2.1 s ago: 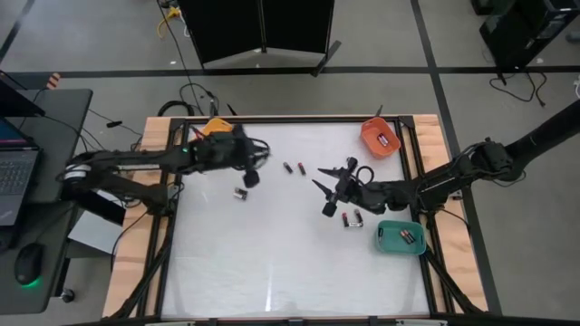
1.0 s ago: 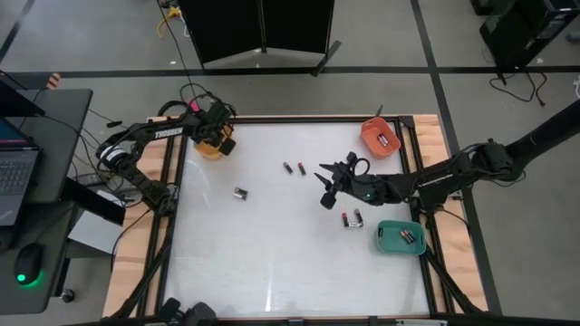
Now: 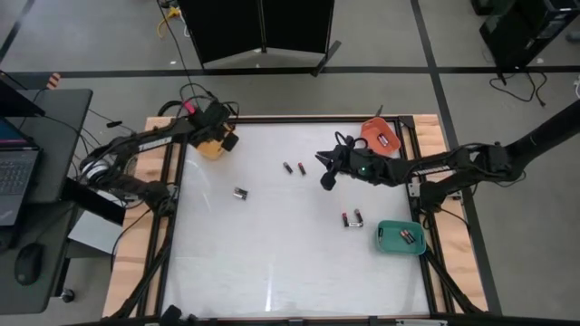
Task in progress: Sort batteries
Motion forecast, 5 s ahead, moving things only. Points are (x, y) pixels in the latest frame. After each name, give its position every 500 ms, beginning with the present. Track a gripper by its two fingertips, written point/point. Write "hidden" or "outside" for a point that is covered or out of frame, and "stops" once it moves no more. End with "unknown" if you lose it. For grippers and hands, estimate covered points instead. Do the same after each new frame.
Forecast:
silver battery: (355, 225) (355, 225) (355, 225) (355, 225) (355, 225) (355, 225) (355, 225) hidden hidden (354, 202) (353, 192)
robot's left gripper: (218, 127)/(221, 129) (254, 137)/(255, 137) (258, 148)/(258, 148) (260, 154)/(260, 154) (260, 154)/(260, 155) (260, 153)/(260, 153) stops
robot's right gripper: (316, 155)/(317, 153) (320, 158)/(321, 157) (324, 169)/(325, 168) (347, 204)/(349, 202) (351, 215)/(357, 210) (351, 215)/(358, 211) (357, 215)/(361, 212) (360, 208)/(362, 206) (368, 209)/(370, 208) (394, 237)/(397, 236) (387, 242)/(394, 238)

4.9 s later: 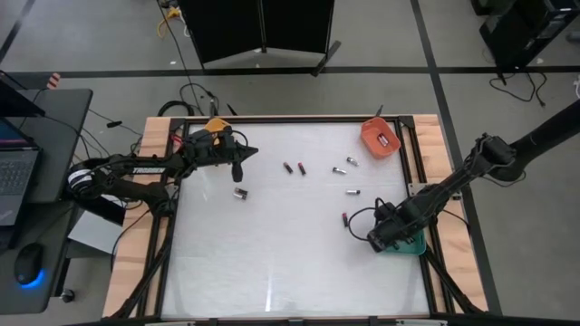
silver battery: (353, 192) hidden hidden hidden (352, 174) stops
robot's right gripper: (388, 242)/(395, 238) (365, 205)/(370, 202) (346, 168)/(348, 165) (350, 167)/(353, 161) (350, 162)/(354, 156) (350, 164)/(352, 161) (349, 153)/(350, 151) (370, 133)/(372, 132) (373, 141)/(376, 140) (371, 145)/(374, 143) (369, 140)/(374, 136)

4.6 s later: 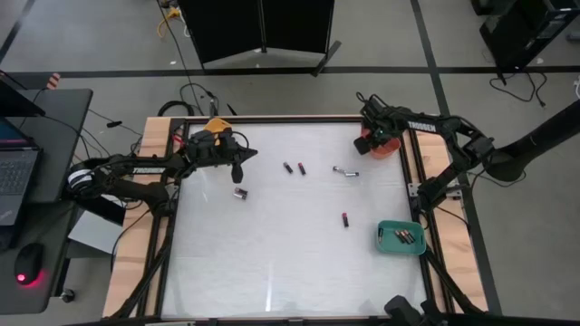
silver battery: (239, 196) (239, 196) (239, 196) hidden hidden hidden hidden hidden (289, 177) (300, 164) (307, 158)
robot's left gripper: (258, 152)/(258, 152) (260, 155)/(260, 156) (259, 162)/(259, 163) (238, 192)/(238, 192) (238, 191)/(238, 197) (236, 192)/(236, 197) (236, 194)/(235, 199) (247, 201)/(247, 203) (285, 181)/(285, 184) (302, 165)/(302, 167) (308, 159)/(308, 161)
robot's right gripper: (371, 145)/(375, 143) (367, 137)/(371, 134) (335, 152)/(335, 152) (321, 165)/(321, 165) (320, 166)/(320, 166) (319, 167)/(320, 166) (320, 167)/(320, 166) (320, 171)/(320, 170) (316, 173)/(316, 173) (310, 163)/(310, 159) (309, 156)/(310, 148)

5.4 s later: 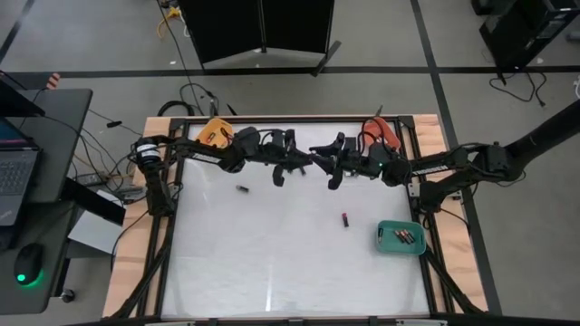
silver battery: (311, 158) hidden hidden hidden hidden hidden hidden (372, 144) stops
robot's left gripper: (313, 159)/(312, 161) (313, 157)/(312, 163) (300, 142)/(300, 151) (285, 140)/(285, 149) (271, 139)/(272, 148) stops
robot's right gripper: (309, 154)/(310, 148) (310, 149)/(311, 146) (323, 133)/(325, 130) (363, 131)/(366, 129) (370, 138)/(372, 137) (374, 140)/(377, 138) (376, 139)/(378, 138) (344, 139)/(345, 139) (306, 166)/(311, 162) (299, 168)/(305, 164) (302, 167)/(306, 164)

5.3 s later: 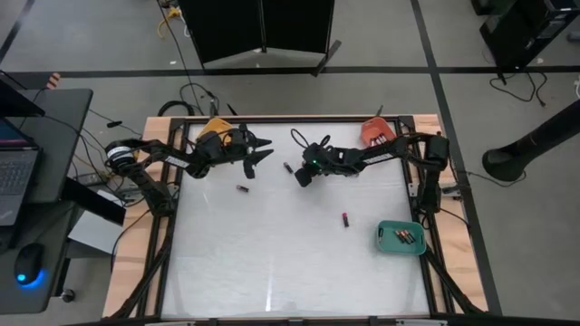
robot's left gripper: (272, 142)/(274, 150) (272, 142)/(274, 150) (271, 139)/(273, 147) (270, 138)/(272, 146) (271, 139)/(272, 147) (271, 142)/(272, 150) (266, 158)/(266, 162) (249, 173)/(249, 173) (239, 188)/(239, 191) (241, 186)/(241, 194) (237, 190)/(237, 194)
robot's right gripper: (304, 165)/(306, 163) (327, 182)/(329, 181) (380, 232)/(383, 230) (389, 238)/(392, 237) (390, 237)/(395, 235) (393, 232)/(399, 229) (347, 193)/(347, 193) (316, 165)/(316, 165) stops

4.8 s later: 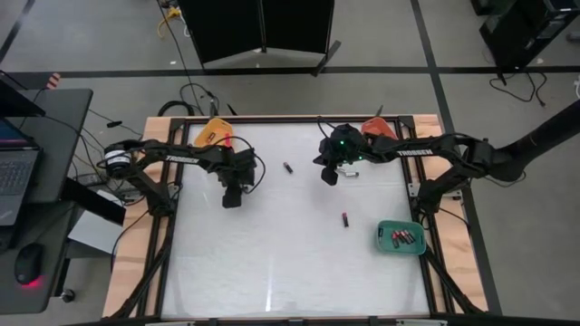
black and copper battery: (242, 188) (242, 188) (242, 188) hidden hidden hidden (239, 138) (239, 138) hidden hidden hidden
robot's left gripper: (237, 189)/(237, 196) (237, 191)/(237, 193) (239, 190)/(239, 193) (250, 176)/(251, 183) (253, 175)/(254, 183) (252, 177)/(253, 185) (252, 177)/(253, 185) (258, 174)/(259, 182) (282, 165)/(283, 173) (285, 147)/(286, 154) (286, 138)/(286, 145)
robot's right gripper: (313, 162)/(313, 162) (313, 162)/(314, 162) (340, 189)/(340, 189) (370, 227)/(372, 225) (393, 241)/(398, 239) (395, 245)/(401, 243) (396, 242)/(400, 241) (395, 242)/(398, 241) (381, 220)/(383, 218) (333, 170)/(334, 168) (308, 159)/(309, 156)

